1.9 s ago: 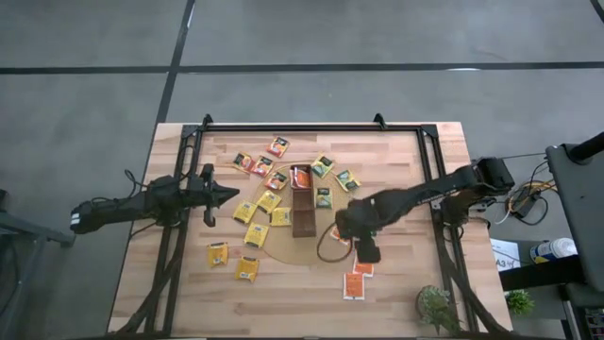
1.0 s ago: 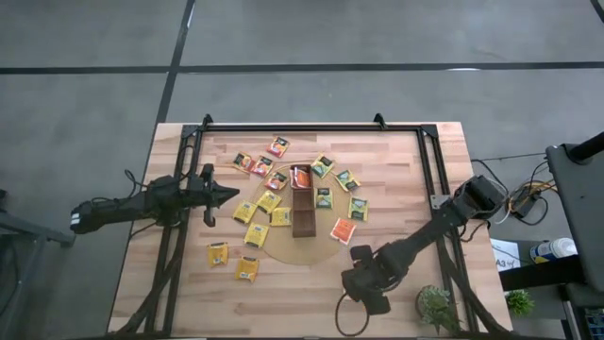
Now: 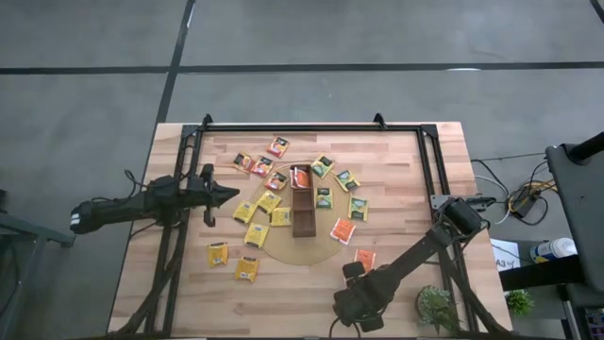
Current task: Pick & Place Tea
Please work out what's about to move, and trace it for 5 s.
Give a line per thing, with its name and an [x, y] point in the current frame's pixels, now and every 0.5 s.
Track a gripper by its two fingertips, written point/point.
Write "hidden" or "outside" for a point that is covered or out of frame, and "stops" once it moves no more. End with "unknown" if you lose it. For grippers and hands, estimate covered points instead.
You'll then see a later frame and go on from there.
orange tea packet: [354, 286] [354, 286] [351, 281] hidden hidden hidden [328, 248] stops
robot's right gripper: [357, 304]/[354, 294] [352, 294]/[352, 294] [350, 289]/[350, 289] [332, 276]/[332, 276] [320, 251]/[320, 251] [307, 210]/[307, 210] [307, 186]/[307, 186] [330, 228]/[328, 222] [344, 253]/[337, 243] [339, 258]/[331, 248] [342, 259]/[334, 250]

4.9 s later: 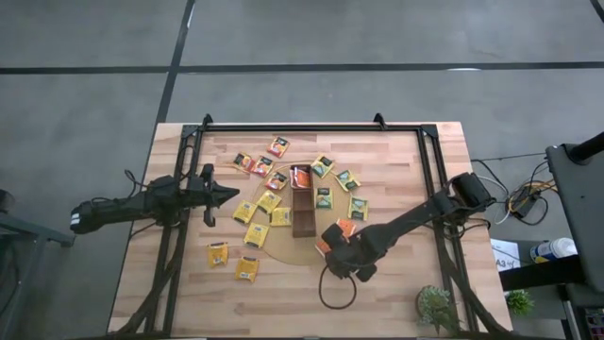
orange tea packet: [328, 248] [328, 248] [327, 248] [324, 245] [323, 245] [319, 241] [309, 231] [300, 208] [299, 183] [299, 173] [300, 174]
robot's right gripper: [342, 260]/[334, 251] [343, 256]/[335, 247] [337, 251]/[336, 249] [334, 249]/[334, 249] [331, 248]/[331, 248] [328, 248]/[328, 248] [322, 241]/[322, 241] [308, 209]/[308, 209] [309, 180]/[309, 180] [310, 172]/[310, 172] [307, 168]/[307, 168]

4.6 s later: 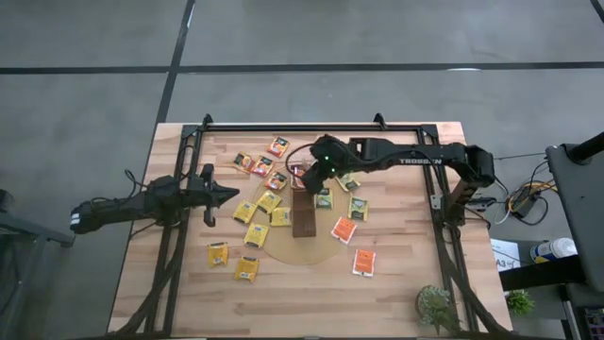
robot's right gripper: [310, 170]/[310, 170] [305, 168]/[305, 168] [304, 170]/[304, 170] [306, 175]/[306, 175] [307, 174]/[307, 174] [307, 176]/[310, 176] [305, 186]/[310, 182] [334, 214]/[337, 206] [336, 230]/[338, 220] [336, 253]/[337, 240] [342, 247]/[345, 234]

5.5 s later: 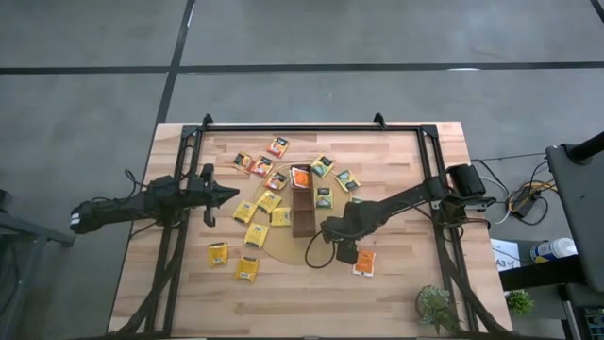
robot's right gripper: [343, 244]/[346, 231] [340, 247]/[343, 234] [340, 247]/[342, 234] [342, 243]/[344, 237] [339, 240]/[339, 239] [317, 226]/[317, 226] [300, 190]/[300, 190] [303, 176]/[303, 176] stops

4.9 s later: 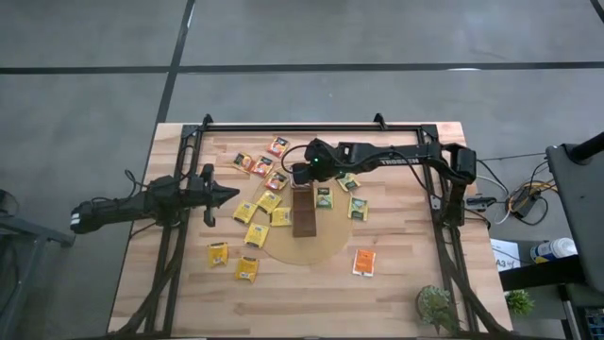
robot's right gripper: [302, 176]/[307, 176] [301, 183]/[307, 180] [300, 181]/[301, 180] [296, 173]/[296, 173] [289, 178]/[289, 178] [291, 171]/[291, 171] [289, 172]/[289, 172] [290, 176]/[290, 176] [300, 173]/[300, 173] [305, 173]/[305, 173] [306, 172]/[306, 172]

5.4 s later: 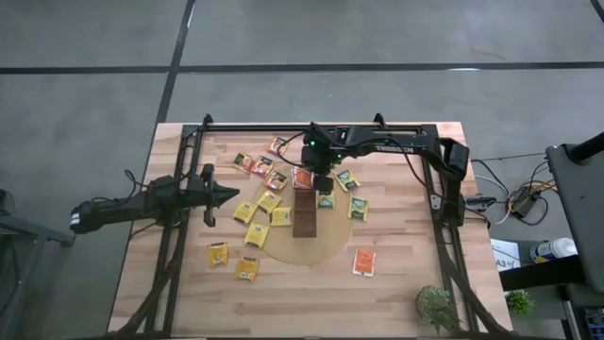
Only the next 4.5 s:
robot's right gripper: [311, 171]/[311, 171] [316, 175]/[316, 175] [321, 181]/[321, 181] [315, 179]/[315, 179] [307, 180]/[307, 180] [314, 184]/[314, 184] [311, 182]/[311, 182] [325, 214]/[325, 214] [348, 253]/[348, 251] [367, 270]/[364, 258]

